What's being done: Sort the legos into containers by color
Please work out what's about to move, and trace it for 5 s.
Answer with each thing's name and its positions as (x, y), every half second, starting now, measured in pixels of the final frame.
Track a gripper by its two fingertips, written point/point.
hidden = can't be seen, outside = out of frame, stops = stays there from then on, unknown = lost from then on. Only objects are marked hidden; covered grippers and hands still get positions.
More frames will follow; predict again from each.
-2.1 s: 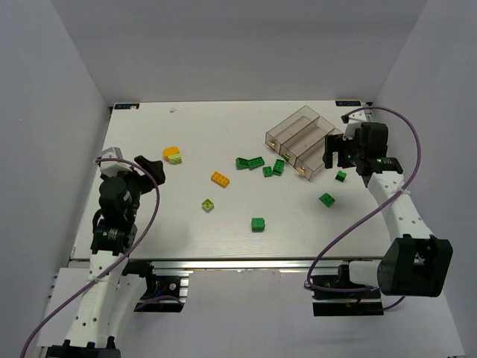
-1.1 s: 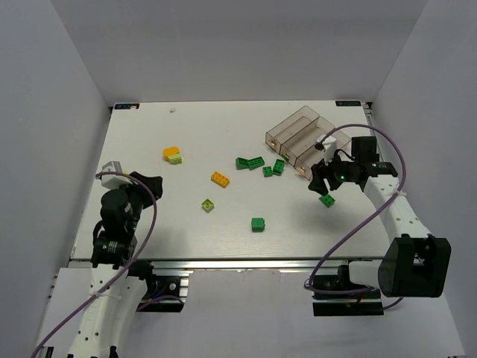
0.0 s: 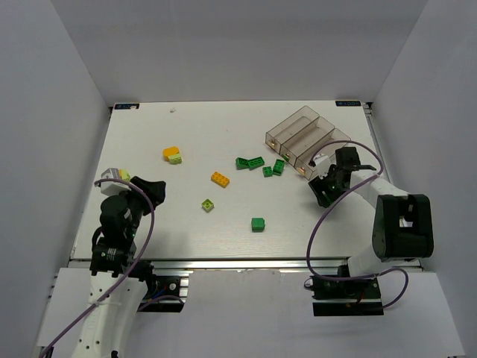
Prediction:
green square brick: (327, 200) (326, 198) (314, 188) (311, 162) (311, 158) (310, 163) stops
robot's left gripper: (149, 190)/(163, 181) (150, 191)/(164, 182) (150, 191)/(164, 182) (152, 191)/(166, 182) (152, 191)/(167, 182) (154, 191)/(168, 182) (155, 191)/(169, 182) (164, 194)/(179, 185) (173, 196)/(188, 188) (192, 202)/(209, 197) (197, 197)/(214, 193)
robot's right gripper: (320, 204)/(333, 194) (323, 200)/(330, 194) (320, 203)/(326, 198) (308, 184)/(312, 178) (307, 154)/(313, 151) (311, 153)/(318, 150) (310, 152)/(320, 148) (309, 156)/(319, 145) (299, 205)/(297, 182) (282, 231)/(278, 208) (269, 228)/(268, 204)

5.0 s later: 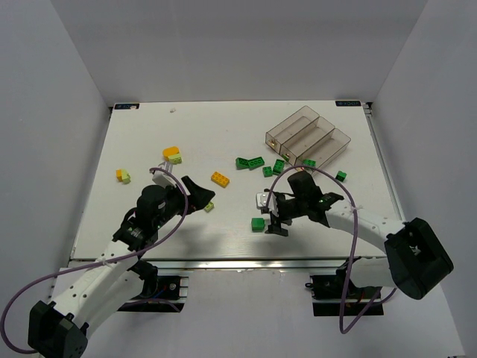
green square brick: (258, 225) (258, 225) (258, 225) (258, 225) (256, 218) (252, 206) (253, 203) (253, 201) (253, 201) (257, 201) (261, 201)
green square brick: (258, 223) (258, 223) (258, 223) (258, 223) (254, 216) (248, 205) (249, 201) (248, 200) (248, 198) (241, 198) (234, 197)
robot's left gripper: (197, 197)/(214, 193) (197, 197)/(213, 192) (197, 196)/(213, 192) (197, 196)/(213, 191) (203, 194)/(217, 190) (224, 202)/(233, 199) (238, 204)/(248, 202) (239, 204)/(249, 202) (243, 201)/(250, 200) stops
robot's right gripper: (264, 231)/(262, 208) (264, 236)/(262, 214) (261, 233)/(259, 216) (260, 229)/(259, 219) (257, 225)/(256, 216) (252, 210)/(252, 201) (251, 207)/(251, 198) stops

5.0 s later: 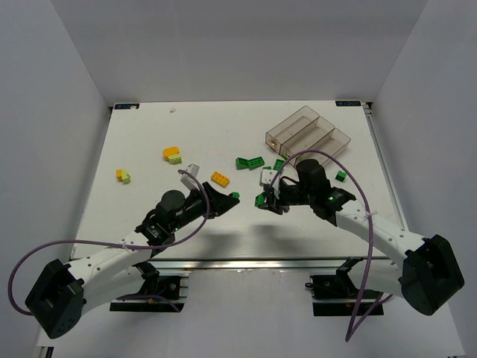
green square brick: (262, 201) (292, 173) (309, 163) (309, 164) stops
green square brick: (233, 197) (233, 198) (233, 198) (243, 193) (267, 180) (290, 166) (311, 151) (313, 150) (314, 152) (318, 152) (320, 152)
robot's left gripper: (233, 201)/(238, 200) (232, 202)/(237, 201) (232, 203)/(238, 201) (233, 205)/(239, 204) (257, 187)/(263, 186) (298, 164)/(304, 165) (307, 154)/(315, 154) (307, 154)/(315, 153) (306, 157)/(318, 157) (308, 152)/(311, 152) (246, 155)/(265, 153)
robot's right gripper: (258, 205)/(260, 196) (295, 164)/(302, 159) (309, 157)/(317, 154) (305, 160)/(323, 154) (313, 144)/(315, 143) (326, 144)/(326, 144) (328, 144)/(328, 144) (329, 144)/(329, 144) (329, 144)/(329, 144) (330, 146)/(330, 146) (332, 158)/(341, 155)

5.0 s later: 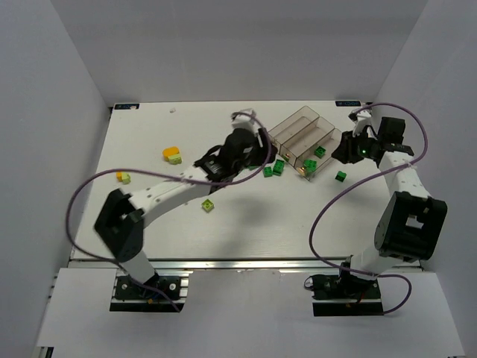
small green brick: (341, 176) (341, 176) (341, 176) (340, 176) (329, 161) (318, 150) (316, 154) stops
robot's left gripper: (259, 150)/(275, 148) (196, 193)/(215, 184) (196, 197)/(214, 187) (196, 198)/(214, 188) (198, 197)/(216, 188) (200, 197)/(219, 189) (203, 199)/(222, 191) (212, 191)/(228, 186) (230, 157)/(247, 152) (231, 164)/(247, 159) (235, 169)/(249, 164)
robot's right gripper: (332, 155)/(339, 152) (336, 172)/(348, 165) (337, 176)/(345, 169) (338, 177)/(342, 174) (331, 168)/(334, 165) (322, 144)/(327, 142) (317, 148)/(323, 146) (315, 148)/(323, 143) (307, 167)/(311, 159) stops

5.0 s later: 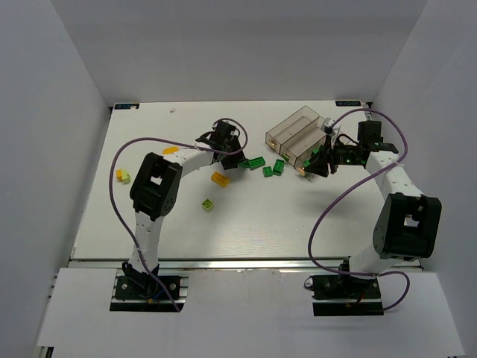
chunky green brick: (243, 163) (245, 162) (247, 165) (276, 155) (306, 153) (310, 157) (311, 158) (311, 158) hidden hidden (311, 158)
robot's left gripper: (237, 166)/(246, 162) (241, 165)/(246, 163) (238, 169)/(243, 167) (276, 158)/(280, 157) (303, 157)/(307, 156) (307, 152)/(311, 151) (305, 151)/(314, 149) (284, 157)/(296, 155) (229, 177)/(246, 172) (195, 196)/(211, 187) (193, 200)/(209, 191)
robot's right gripper: (305, 169)/(309, 161) (305, 169)/(309, 161) (305, 169)/(309, 161) (314, 148)/(314, 148) (326, 132)/(326, 132) (326, 132)/(326, 132) (326, 132)/(326, 131) (316, 145)/(322, 136) (289, 176)/(288, 157) (291, 180)/(281, 162) (284, 178)/(273, 163)

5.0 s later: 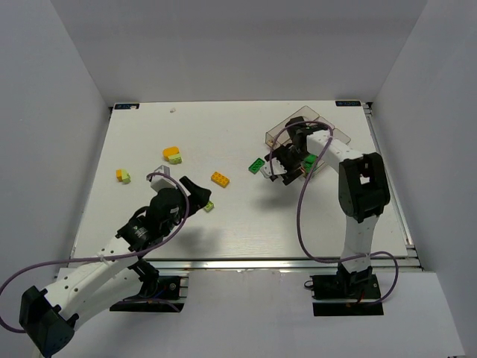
green studded brick: hidden hidden hidden hidden hidden hidden (283, 160) (314, 151) (319, 152) (324, 155) (326, 156)
robot's left gripper: (193, 200)/(209, 191) (193, 201)/(210, 192) (193, 201)/(210, 192) (194, 201)/(210, 191) (194, 200)/(211, 191) (194, 200)/(211, 191) (196, 200)/(212, 191) (199, 201)/(215, 192) (200, 201)/(216, 192) (213, 194)/(231, 189) (241, 163)/(256, 168)
robot's right gripper: (285, 178)/(273, 164) (283, 174)/(272, 161) (281, 172)/(271, 161) (281, 174)/(273, 165) (280, 173)/(274, 166) (279, 176)/(273, 168) (282, 164)/(284, 154) (315, 145)/(322, 142) (315, 146)/(324, 142) (316, 145)/(328, 138) (311, 151)/(311, 149)

